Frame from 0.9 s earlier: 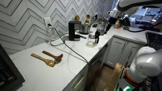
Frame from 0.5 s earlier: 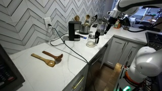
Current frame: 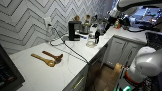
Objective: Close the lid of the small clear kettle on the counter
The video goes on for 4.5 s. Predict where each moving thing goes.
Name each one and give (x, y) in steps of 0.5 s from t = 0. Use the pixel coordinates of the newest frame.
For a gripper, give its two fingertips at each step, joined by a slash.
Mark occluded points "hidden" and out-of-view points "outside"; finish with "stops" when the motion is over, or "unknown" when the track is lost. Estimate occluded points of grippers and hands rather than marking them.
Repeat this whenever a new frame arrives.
black kettle lid: (97, 34) (97, 34) (97, 34) (97, 34) (97, 34) (97, 34) (97, 34) (97, 34) (96, 34) (93, 37)
gripper: (105, 32)/(104, 34) (103, 31)/(100, 32) (102, 31)/(98, 32) (101, 31)/(97, 31) (100, 30)/(96, 31) (101, 31)/(97, 32) (101, 33)/(96, 33) (99, 33)/(95, 34) (98, 34)/(93, 35) (97, 35)/(93, 35)

